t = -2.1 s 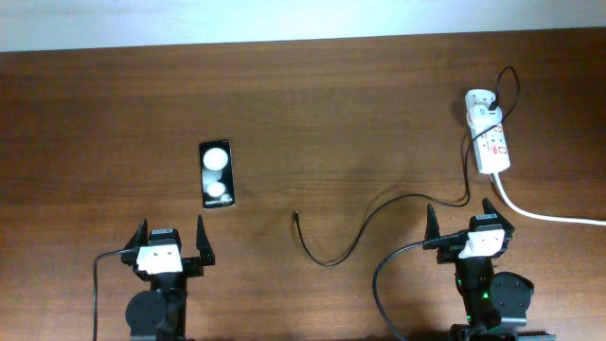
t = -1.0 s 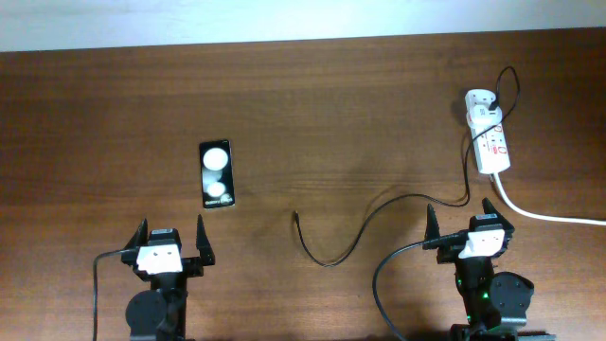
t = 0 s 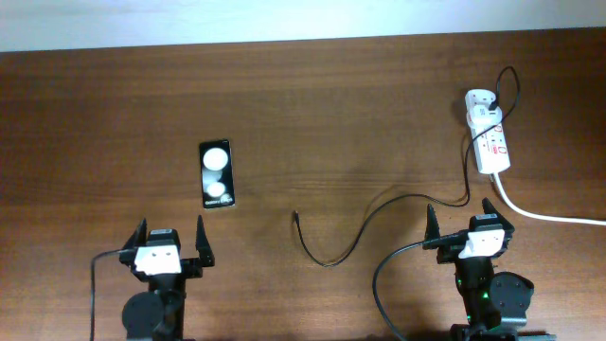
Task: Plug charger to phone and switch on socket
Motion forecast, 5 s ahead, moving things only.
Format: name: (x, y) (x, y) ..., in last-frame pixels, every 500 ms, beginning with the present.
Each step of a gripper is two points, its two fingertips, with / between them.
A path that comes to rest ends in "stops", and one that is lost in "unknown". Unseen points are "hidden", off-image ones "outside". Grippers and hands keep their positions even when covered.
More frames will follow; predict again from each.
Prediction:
robot's left gripper: (147, 222)/(199, 218) (154, 190)/(205, 190) (164, 147)/(212, 147) (181, 146)/(228, 147) (188, 153)/(232, 147) (197, 170)/(238, 164) (199, 178)/(239, 173) (199, 178)/(239, 173) (204, 177)/(235, 173) stops

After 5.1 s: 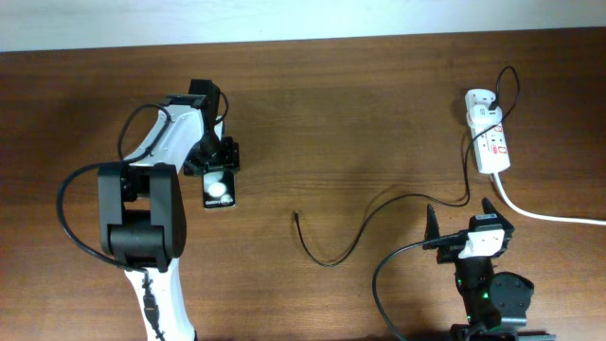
black smartphone: (217, 174) (241, 169) (272, 143) (291, 124) (288, 122) (285, 120) (284, 125) (283, 123) (283, 111) (283, 99) (314, 92)
robot's left gripper: (204, 177)/(234, 174) (215, 174)/(244, 167) (283, 147)/(295, 125) (290, 136)/(290, 101) (283, 134)/(283, 98) (283, 134)/(282, 98) (283, 134)/(282, 98) (277, 135)/(282, 105) (280, 117)/(283, 90) (280, 107)/(282, 81) (311, 95)/(315, 66)
robot's right gripper: (430, 206)/(482, 200) (431, 206)/(482, 200) (431, 206)/(482, 200) (431, 206)/(482, 200) (431, 206)/(482, 200) (431, 206)/(482, 200) (431, 206)/(482, 200) (431, 206)/(482, 200) (425, 206)/(476, 197) (399, 161)/(437, 143) (331, 145)/(362, 119)

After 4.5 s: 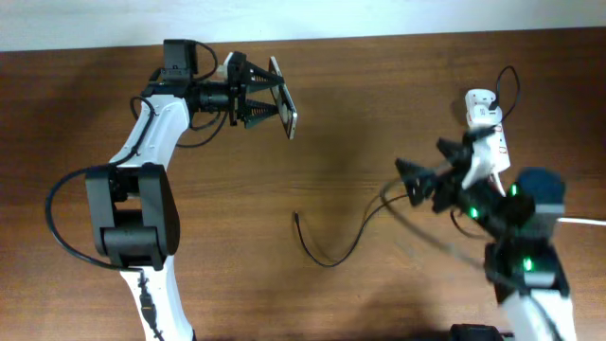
black smartphone: (283, 99) (314, 92) (344, 92) (361, 99) (364, 100) (363, 99) (361, 97) (360, 96) (358, 95) (363, 84) (367, 70)
robot's left gripper: (280, 107)/(282, 81) (311, 95)/(315, 66) (347, 108)/(355, 79) (357, 113)/(365, 84) (363, 115)/(372, 87) (362, 115)/(371, 87) (357, 111)/(365, 83) (356, 111)/(365, 83) (354, 110)/(362, 81) (283, 88)/(282, 47) (306, 46)/(301, 11)
robot's right gripper: (399, 161)/(437, 143) (331, 145)/(362, 119) (324, 130)/(365, 112) (330, 123)/(372, 114) (340, 118)/(369, 113) (334, 120)/(377, 113) (334, 121)/(373, 114) (348, 121)/(361, 119) (361, 119)/(361, 118) (374, 105)/(375, 105) (367, 88)/(367, 88)

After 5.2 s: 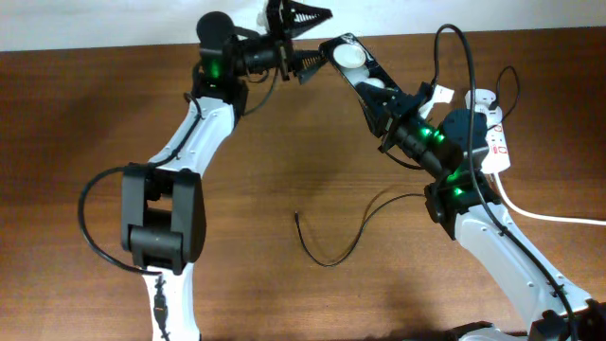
black smartphone: (362, 72) (362, 69) (364, 67) (368, 65) (373, 63) (299, 53) (249, 62) (228, 70) (220, 70) stops
robot's left gripper: (330, 51)/(327, 13) (356, 51)/(359, 19) (356, 49)/(359, 22) (365, 50)/(368, 26) (371, 40)/(371, 40) (360, 38)/(360, 38) (260, 47)/(260, 47) (228, 46)/(228, 46) stops
robot's right gripper: (359, 88)/(359, 89) (357, 88)/(357, 88) (358, 87)/(358, 88) (363, 83)/(363, 83) (363, 82)/(363, 83) (360, 74)/(363, 105) (327, 158)/(359, 168) (296, 229)/(337, 216) (287, 228)/(327, 215) (293, 233)/(324, 222) (287, 225)/(314, 216)

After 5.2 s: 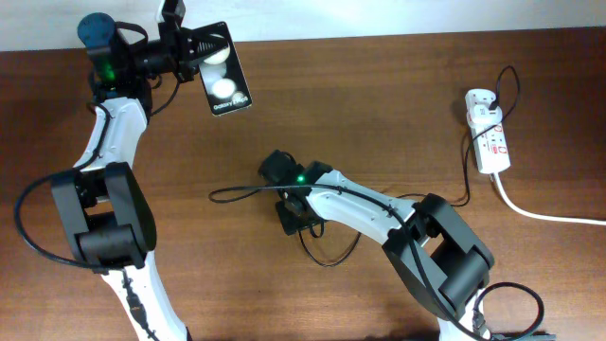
black smartphone: (220, 69) (220, 69) (233, 62) (241, 49) (240, 47) (238, 45) (244, 44) (247, 44) stops
black charger cable: (417, 195) (419, 195) (408, 180) (399, 164) stops
robot's left gripper: (226, 46)/(226, 46) (226, 46)/(226, 46) (220, 45)/(219, 45) (242, 26)/(242, 25) (243, 25)/(243, 25) (236, 19)/(236, 19) (243, 22)/(243, 22) (245, 21)/(245, 21) stops
robot's right gripper: (291, 224)/(310, 218) (298, 228)/(299, 227) (277, 185)/(277, 185) (267, 122)/(267, 122) (265, 111)/(265, 111) (276, 100)/(276, 100) stops

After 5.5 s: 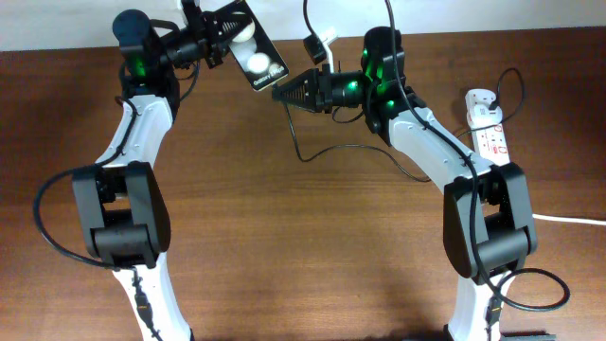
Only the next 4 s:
black smartphone: (250, 46) (263, 63) (270, 76) (288, 96) (307, 115) (307, 121) (309, 128) (318, 139) (319, 147)
black charger cable: (400, 162) (398, 168) (398, 171) (402, 176) (405, 182) stops
robot's left gripper: (251, 23)/(251, 23) (282, 41)/(282, 41) (236, 42)/(236, 41) (257, 53)/(257, 53) (322, 94)/(322, 94) (303, 95)/(304, 95) (303, 108)/(304, 107) (325, 121)/(325, 121) (326, 133)/(326, 133)
robot's right gripper: (275, 93)/(275, 93) (272, 83)/(277, 90) (285, 71)/(293, 83) (382, 95)/(420, 105) (395, 101)/(438, 109) (395, 103)/(438, 110) stops

